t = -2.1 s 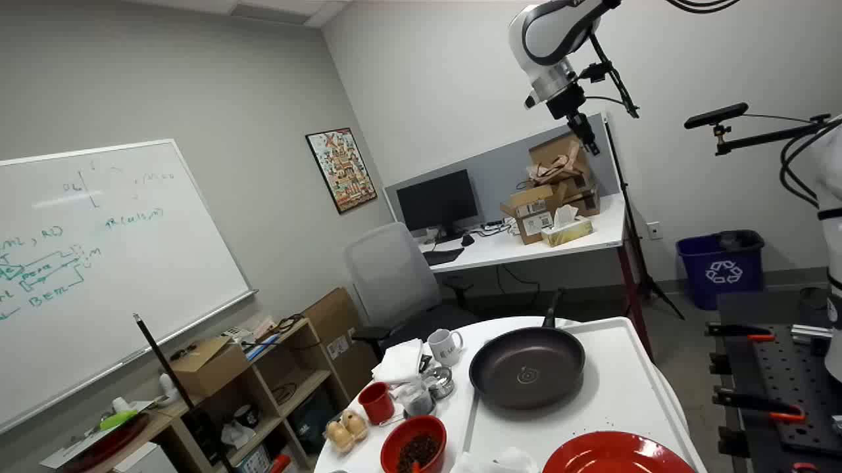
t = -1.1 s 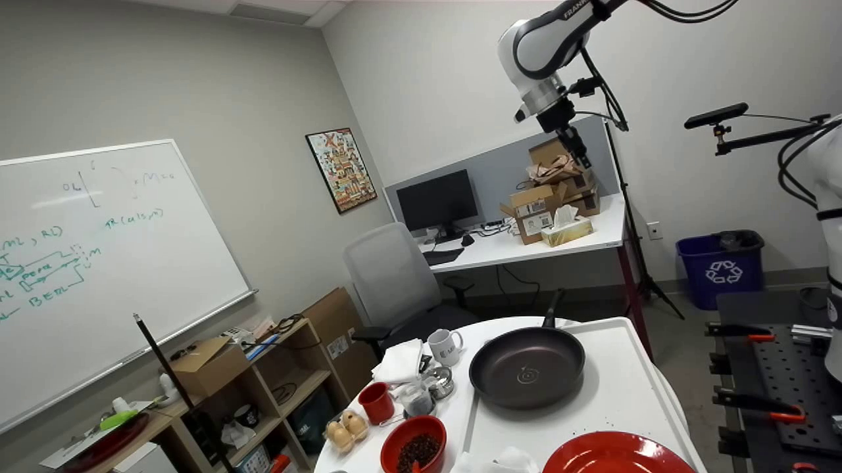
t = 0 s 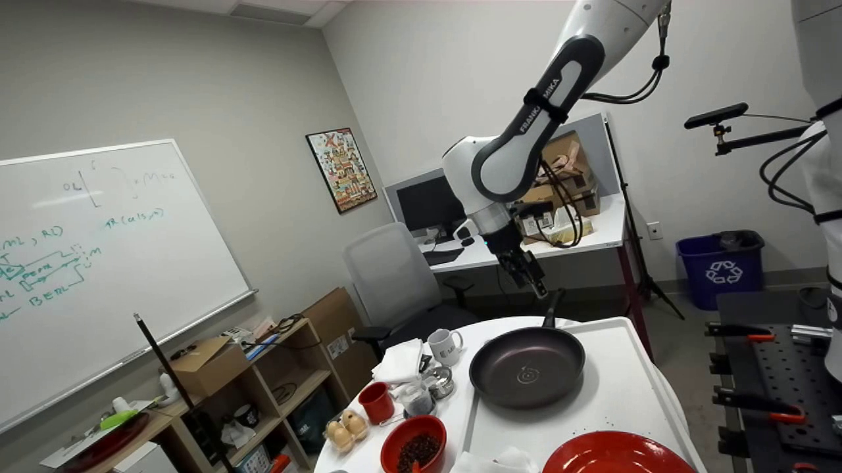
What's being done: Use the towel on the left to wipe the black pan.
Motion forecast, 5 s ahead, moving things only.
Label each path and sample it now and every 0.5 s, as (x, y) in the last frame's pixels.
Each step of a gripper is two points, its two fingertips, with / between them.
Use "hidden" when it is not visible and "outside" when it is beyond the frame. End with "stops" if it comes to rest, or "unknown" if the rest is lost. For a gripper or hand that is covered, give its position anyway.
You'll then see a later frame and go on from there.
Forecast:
white towel: (493, 472) (493, 472) (493, 472) (493, 472) (493, 472) (493, 472) (493, 472) (493, 472) (493, 471) (492, 470) (477, 440)
gripper: (522, 286)/(542, 295) (519, 348)/(544, 359) (532, 395)/(562, 408) (531, 395)/(561, 408) (513, 420)/(544, 435) (497, 443)/(530, 464) (483, 440)/(513, 465) (490, 462)/outside (482, 470)/outside outside outside

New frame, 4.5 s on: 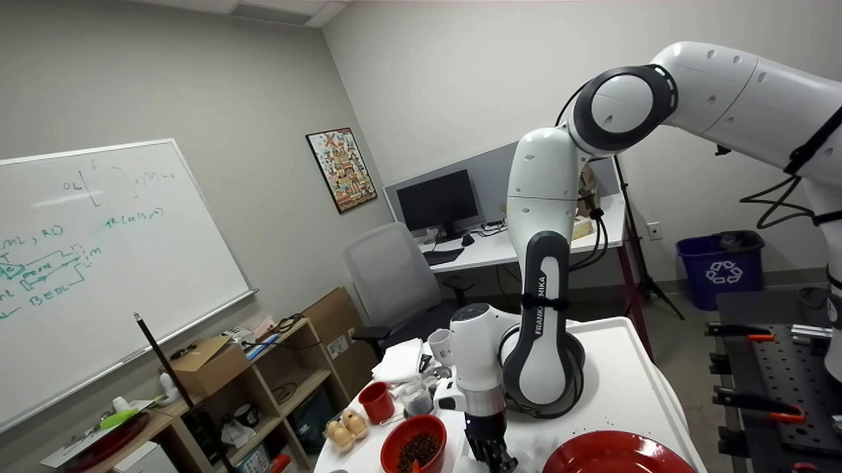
white towel: (492, 470) (476, 437) (459, 404) (458, 374) (485, 348) (503, 331) (503, 332) (501, 341) (500, 357) (504, 340) (513, 342)
gripper: outside outside (441, 417)/(445, 423) (465, 362)/(466, 366) (492, 334)/(493, 336) (513, 324)/(512, 326) (511, 326)/(510, 328) (505, 337)/(504, 339) (505, 350)/(503, 354) (505, 331)/(503, 334) (519, 336)/(518, 340)

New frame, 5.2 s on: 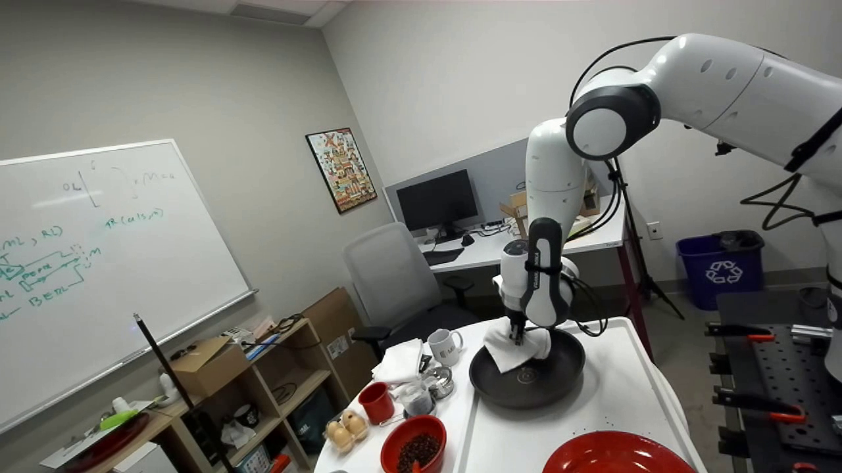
white towel: (514, 344) (512, 358) (510, 364) (510, 372) (509, 380) (509, 385) (503, 388) (493, 394) (470, 362) (465, 335) (485, 338)
gripper: (518, 340)/(517, 344) (513, 355)/(512, 359) (512, 363)/(511, 367) (509, 373)/(509, 377) (509, 389)/(509, 394) (508, 398)/(509, 402) (504, 396)/(504, 401) (498, 392)/(498, 396) (477, 365)/(478, 369) (462, 309)/(461, 312) (491, 312)/(490, 315)

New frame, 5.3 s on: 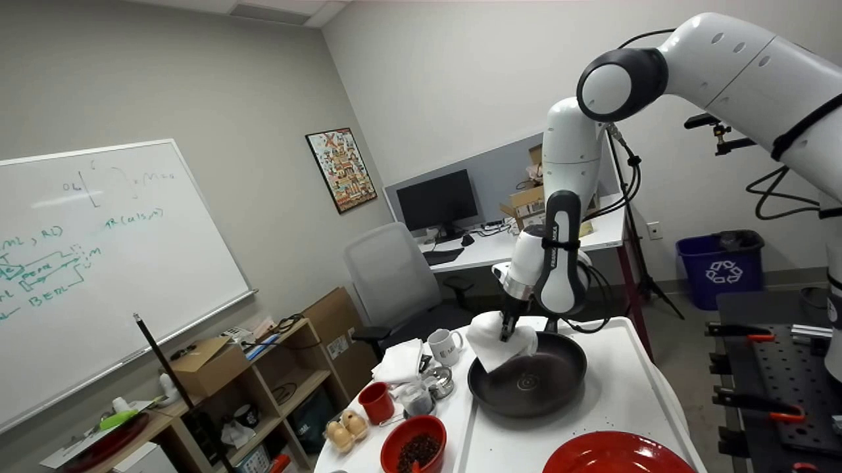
white towel: (499, 340) (500, 358) (501, 370) (499, 369) (497, 370) (499, 375) (500, 383) stops
gripper: (502, 336)/(502, 340) (504, 363)/(503, 367) (503, 366)/(503, 370) (502, 363)/(501, 367) (498, 364)/(497, 369) (501, 376)/(500, 380) (500, 386)/(500, 390) stops

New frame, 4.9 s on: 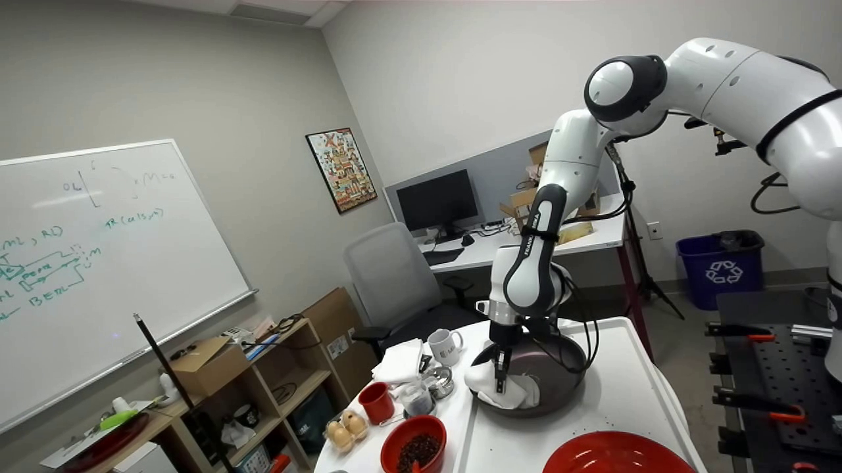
white towel: (500, 386) (500, 386) (500, 386) (500, 386) (500, 389) (501, 409) (507, 421) (484, 377) (466, 332) (478, 313) (508, 320)
gripper: (499, 390)/(499, 393) (499, 389)/(499, 392) (499, 389)/(499, 392) (500, 389)/(499, 392) (500, 389)/(499, 392) (508, 407)/(509, 410) (522, 417)/(524, 419) (505, 392)/(507, 394) (472, 327)/(473, 329) (482, 306)/(482, 309) (512, 312)/(511, 315)

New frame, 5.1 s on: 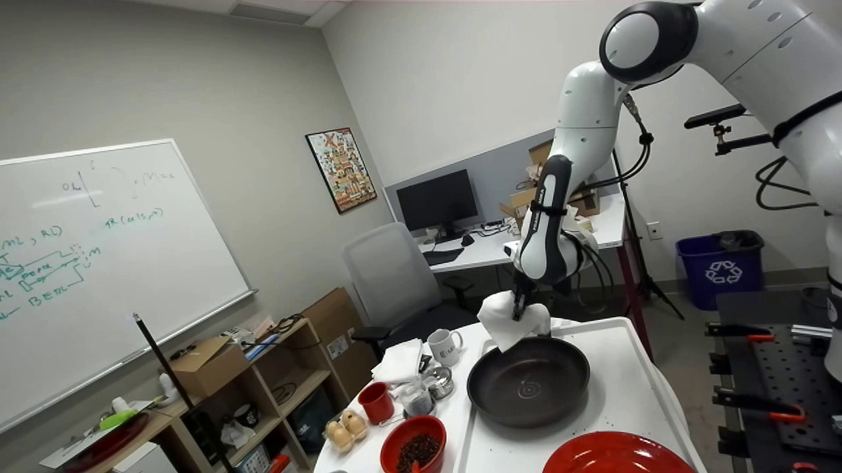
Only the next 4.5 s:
white towel: (512, 321) (511, 358) (507, 367) (512, 378) (514, 388) (514, 393) (518, 403) (523, 416) (522, 422) (521, 428)
gripper: (515, 315)/(514, 319) (514, 352)/(514, 357) (508, 360)/(508, 364) (517, 378)/(517, 382) (519, 390)/(519, 395) (518, 399)/(518, 404) (519, 418)/(521, 422) (530, 428)/(532, 431) (531, 427)/(534, 429) (528, 420)/(531, 421)

